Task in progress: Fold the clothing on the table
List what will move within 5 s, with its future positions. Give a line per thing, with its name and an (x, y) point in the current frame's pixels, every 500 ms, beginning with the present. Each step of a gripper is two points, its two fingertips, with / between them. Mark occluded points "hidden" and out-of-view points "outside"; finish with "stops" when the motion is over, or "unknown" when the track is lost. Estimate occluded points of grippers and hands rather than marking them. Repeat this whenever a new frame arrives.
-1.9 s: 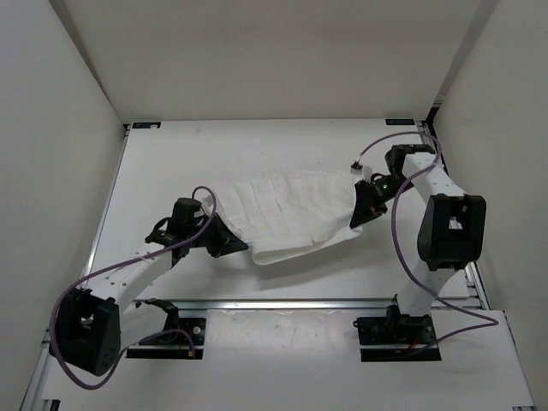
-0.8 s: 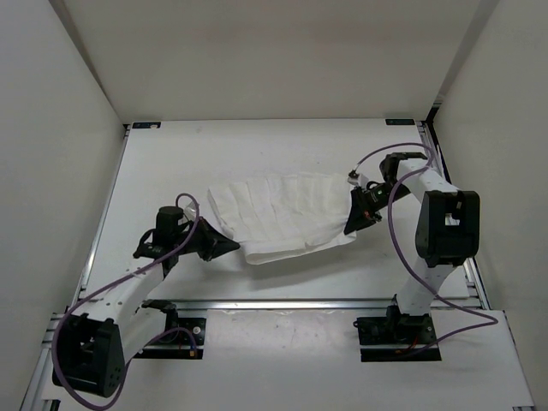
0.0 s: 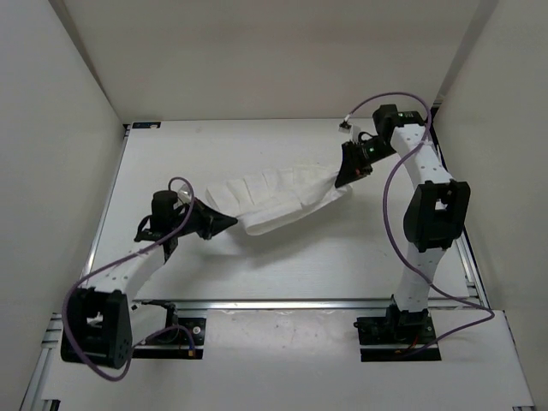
white pleated skirt: (278, 196) (277, 199) (277, 200) (277, 200) (277, 200) (274, 204) (273, 219) (279, 211) (280, 217) (279, 223) (279, 223)
robot's left gripper: (236, 220)/(236, 220) (222, 188)/(226, 167) (235, 226)/(252, 209) (219, 257)/(240, 246) (228, 247)/(248, 236) (238, 248)/(238, 248) (234, 257)/(234, 257) (234, 242)/(234, 242) (220, 181)/(227, 161) (231, 253)/(249, 239) (221, 270)/(240, 256)
robot's right gripper: (336, 185)/(336, 185) (311, 153)/(329, 148) (341, 203)/(354, 205) (321, 231)/(334, 232) (324, 239)/(331, 240) (327, 239)/(327, 239) (334, 250)/(334, 250) (336, 213)/(336, 213) (336, 168)/(352, 169) (342, 227)/(354, 231) (331, 240)/(342, 242)

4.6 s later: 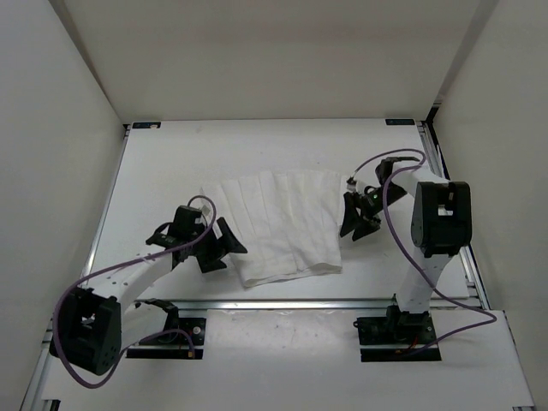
white pleated skirt: (279, 223) (279, 223) (279, 223) (283, 225) (287, 230) (286, 231) (286, 229) (287, 224) (290, 213) (291, 200) (282, 217)
robot's left gripper: (226, 264)/(246, 250) (221, 271)/(239, 258) (232, 263)/(237, 258) (234, 248)/(234, 248) (230, 252)/(230, 252) (236, 278)/(256, 263) (241, 275)/(261, 261) (254, 265)/(254, 265) (252, 231)/(252, 231) (258, 210)/(258, 210) (245, 253)/(247, 251)
robot's right gripper: (340, 235)/(352, 239) (331, 241)/(342, 243) (331, 250)/(331, 250) (340, 242)/(340, 242) (343, 243)/(343, 243) (339, 243)/(339, 243) (334, 244)/(334, 244) (334, 243)/(334, 243) (338, 221)/(338, 221) (334, 214)/(334, 214) (336, 256)/(349, 258)

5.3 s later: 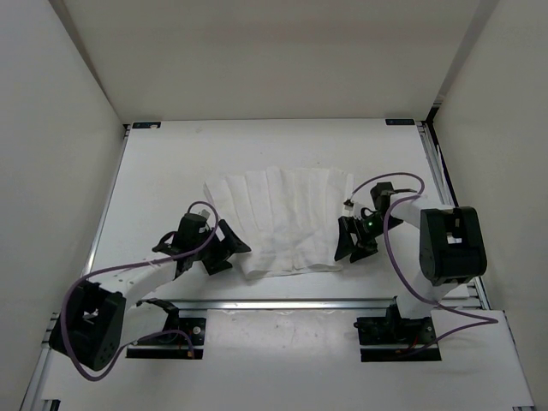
white pleated skirt: (282, 219) (282, 219) (283, 221) (283, 221) (283, 221) (285, 221) (286, 222) (284, 218) (285, 201) (285, 196) (285, 196)
robot's left gripper: (232, 264)/(249, 249) (232, 270)/(246, 260) (240, 274)/(251, 266) (244, 266)/(255, 258) (249, 272)/(260, 265) (259, 271)/(259, 271) (255, 262)/(255, 262) (251, 247)/(251, 247) (222, 171)/(227, 150) (238, 198)/(254, 183) (236, 213)/(254, 200)
robot's right gripper: (335, 259)/(349, 260) (332, 258)/(346, 260) (331, 260)/(341, 261) (333, 259)/(346, 261) (334, 261)/(347, 263) (345, 263)/(345, 263) (353, 252)/(353, 252) (346, 217)/(346, 217) (334, 154)/(354, 152) (349, 168)/(368, 163) (334, 175)/(348, 166)

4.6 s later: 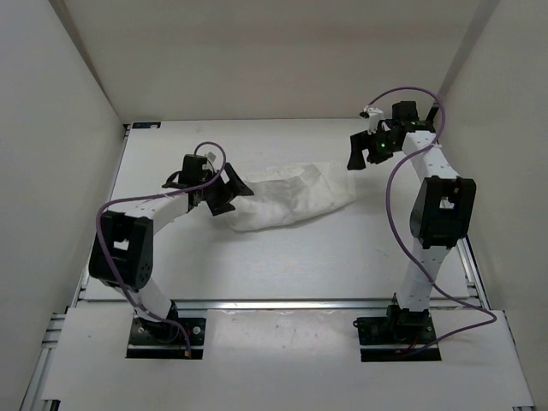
robot's left gripper: (235, 207)/(253, 193) (236, 203)/(255, 191) (236, 204)/(255, 193) (234, 201)/(252, 192) (242, 192)/(261, 185) (245, 194)/(265, 189) (248, 197)/(253, 195) (241, 197)/(247, 195) (225, 190)/(246, 180) (277, 172)/(277, 172) (308, 189)/(308, 189)
robot's right gripper: (348, 168)/(366, 160) (323, 164)/(336, 157) (318, 167)/(328, 162) (328, 158)/(336, 155) (325, 160)/(331, 156) (317, 184)/(322, 182) (321, 177)/(321, 177) (326, 176)/(326, 176) (337, 153)/(342, 153) (328, 164)/(328, 164) (340, 165)/(352, 169)

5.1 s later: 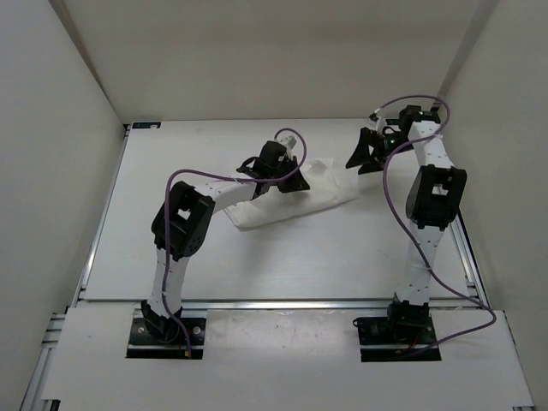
white pleated skirt: (287, 191) (285, 190) (280, 197) (274, 204) (270, 210) (270, 208) (270, 206) (273, 207) (276, 208) (271, 210) (260, 212)
robot's left gripper: (308, 188)/(308, 188) (299, 196)/(299, 196) (298, 204)/(298, 204) (293, 212)/(293, 212) (289, 216)/(289, 216) (282, 222)/(282, 222) (275, 221)/(275, 221) (273, 216)/(273, 216) (292, 216)/(292, 216) (273, 206)/(273, 206) (229, 245)/(229, 245)
robot's right gripper: (345, 167)/(357, 173) (346, 197)/(356, 214) (332, 192)/(341, 213) (317, 196)/(324, 212) (324, 206)/(324, 206) (333, 193)/(333, 193) (303, 196)/(303, 196) (317, 192)/(317, 192) (315, 194)/(315, 194) (305, 198)/(305, 198) (282, 197)/(282, 197)

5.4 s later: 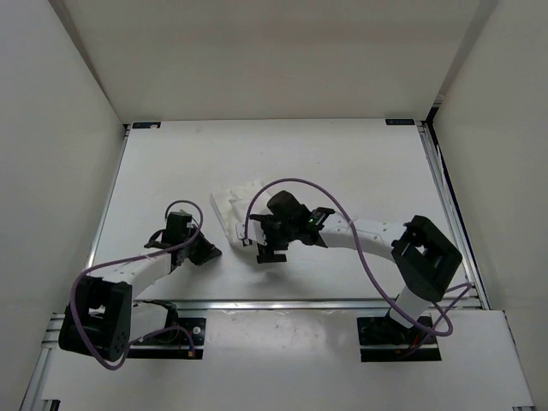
white pleated skirt: (251, 214) (257, 209) (261, 205) stops
robot's left gripper: (220, 252)/(220, 252) (234, 249)/(234, 249) (250, 214)/(250, 214) (242, 207)/(242, 207) (250, 197)/(250, 197) (240, 204)/(254, 188) (233, 185)/(245, 169) (247, 178)/(257, 160) (247, 179)/(257, 161) (253, 172)/(257, 165) (259, 164)/(259, 164)
robot's right gripper: (263, 256)/(259, 233) (287, 161)/(305, 143) (304, 195)/(316, 190) (289, 197)/(300, 190) (281, 188)/(292, 179) (281, 187)/(292, 176) (281, 188)/(292, 179) (282, 188)/(290, 180) (284, 186)/(287, 182) (284, 184)/(284, 184) (282, 182)/(282, 182)

